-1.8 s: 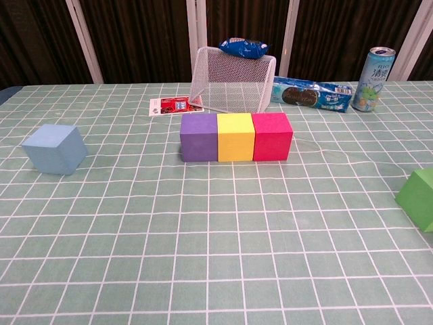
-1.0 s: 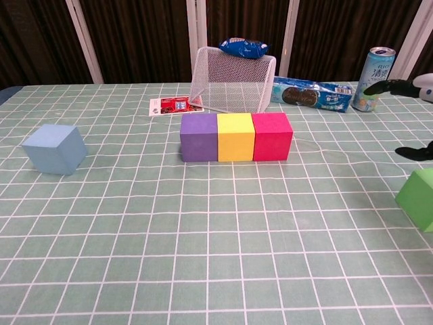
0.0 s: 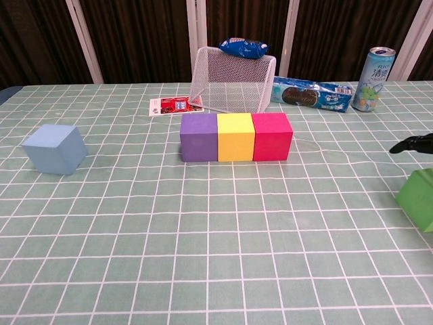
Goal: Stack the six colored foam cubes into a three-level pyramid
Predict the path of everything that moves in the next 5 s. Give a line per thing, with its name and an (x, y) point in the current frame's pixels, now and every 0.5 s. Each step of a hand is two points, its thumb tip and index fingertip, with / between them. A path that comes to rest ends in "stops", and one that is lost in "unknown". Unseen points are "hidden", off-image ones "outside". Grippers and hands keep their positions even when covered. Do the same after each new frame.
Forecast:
green foam cube: (429, 200) (429, 200) (425, 199) (412, 177) (380, 130) (308, 105) (272, 91) (259, 90) (262, 96) (268, 102) (267, 103)
right robot hand: (432, 213)/(391, 151) (432, 212)/(402, 154) (432, 210)/(405, 158) (429, 186)/(394, 140) (397, 139)/(361, 94) (315, 109)/(290, 71) (273, 94)/(263, 60) (260, 93)/(249, 60) (265, 99)/(250, 67) (271, 105)/(255, 73) (269, 106)/(254, 75)

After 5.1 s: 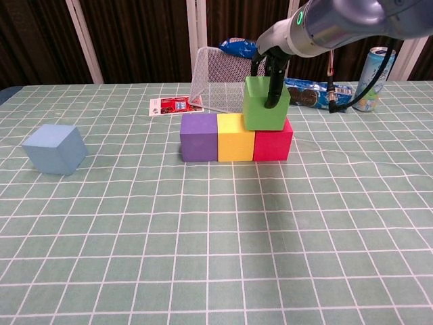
right robot hand: (268, 106)/(254, 75) (264, 109)/(249, 78) (262, 110)/(248, 79) (262, 111)/(248, 79) (262, 115)/(246, 78) (261, 116)/(243, 77) (271, 98)/(251, 51) (359, 75)/(344, 19) (421, 43)/(426, 0) outside outside

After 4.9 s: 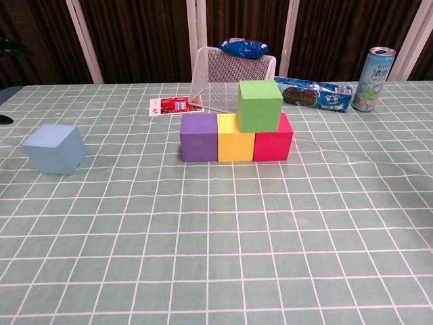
left robot hand: (12, 121)/(31, 54) (76, 130)/(106, 82) (104, 150)/(133, 110) (122, 163)/(151, 124) (134, 169)/(161, 131) (146, 173)/(172, 135) (153, 176)/(179, 136) (156, 176)/(182, 137) (148, 172)/(173, 132) (129, 149)/(155, 97) (60, 123)/(88, 61)

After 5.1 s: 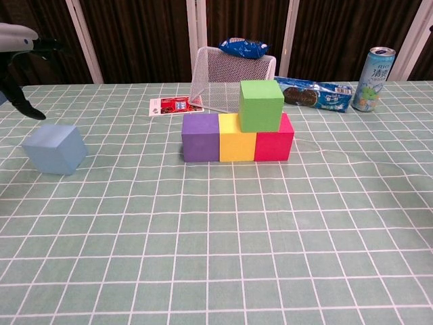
light blue foam cube: (55, 149) (55, 149) (55, 149) (55, 149) (54, 150) (60, 147) (91, 138) (118, 136) (128, 139) stops
left robot hand: (43, 118)/(72, 54) (28, 136)/(66, 80) (32, 156)/(73, 104) (47, 158)/(87, 109) (44, 158)/(83, 109) (54, 151)/(85, 103) (87, 141)/(111, 93) (116, 139)/(135, 92) (118, 144)/(139, 98) (114, 139)/(141, 92) (115, 141)/(144, 94)
right robot hand: outside (425, 35)/(432, 0) (423, 40)/(432, 0) (425, 39)/(432, 0) (427, 39)/(432, 0) (425, 41)/(432, 0) (425, 39)/(432, 0) (426, 38)/(432, 0) (424, 40)/(432, 0) (423, 42)/(431, 0) (422, 44)/(430, 0)

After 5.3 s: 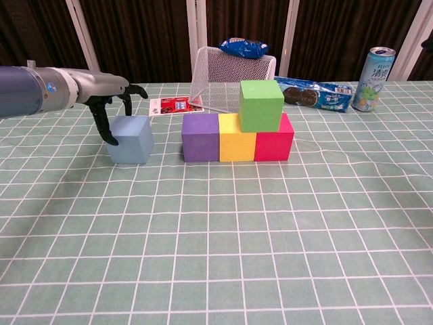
light blue foam cube: (129, 139) (132, 140) (138, 100) (181, 93) (197, 101) (209, 105) (215, 105) (219, 105) stops
left robot hand: (116, 144)/(146, 97) (122, 145)/(149, 99) (127, 104)/(154, 53) (173, 97)/(196, 47) (191, 104)/(211, 55) (204, 108)/(222, 61) (210, 108)/(227, 61) (214, 108)/(231, 61) stops
right robot hand: (421, 45)/(429, 0) (419, 47)/(427, 0) (418, 43)/(426, 0) (421, 38)/(429, 0) (422, 42)/(429, 0) (420, 45)/(428, 0) (419, 50)/(426, 0) (417, 54)/(425, 0) (415, 56)/(423, 0) stops

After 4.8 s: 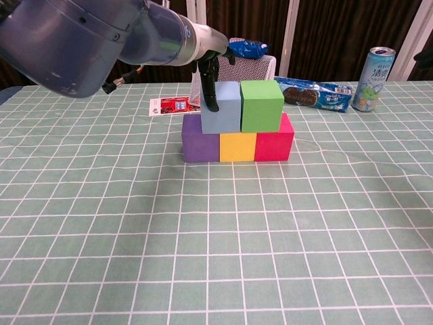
left robot hand: (216, 110)/(233, 64) (216, 110)/(233, 64) (216, 110)/(233, 65) (211, 112)/(230, 64) (193, 101)/(212, 48) (104, 84)/(115, 15) outside outside outside outside outside

